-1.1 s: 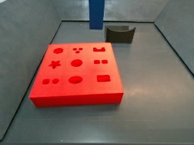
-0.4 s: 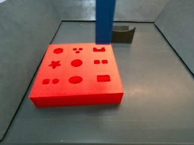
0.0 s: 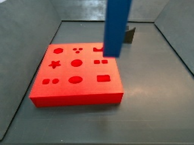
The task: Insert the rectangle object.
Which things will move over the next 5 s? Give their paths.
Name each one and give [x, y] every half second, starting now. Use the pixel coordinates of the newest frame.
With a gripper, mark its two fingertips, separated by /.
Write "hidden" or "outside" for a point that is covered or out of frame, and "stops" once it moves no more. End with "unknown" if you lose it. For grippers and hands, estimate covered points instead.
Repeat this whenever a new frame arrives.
blue rectangular peg: [117, 21] [134, 39] [123, 44] [119, 46] [114, 49] [114, 51] [113, 51] [110, 52] [110, 52] [109, 54] [105, 63]
gripper: outside [147, 25]/[122, 25] [135, 31]/[115, 31] [128, 36]/[110, 35] [125, 39]/[107, 38] [125, 42]/[107, 41] [123, 42]/[106, 41] [121, 43]/[103, 42] [121, 44]/[103, 42] [120, 46]/[104, 44] [115, 56]/[98, 55]

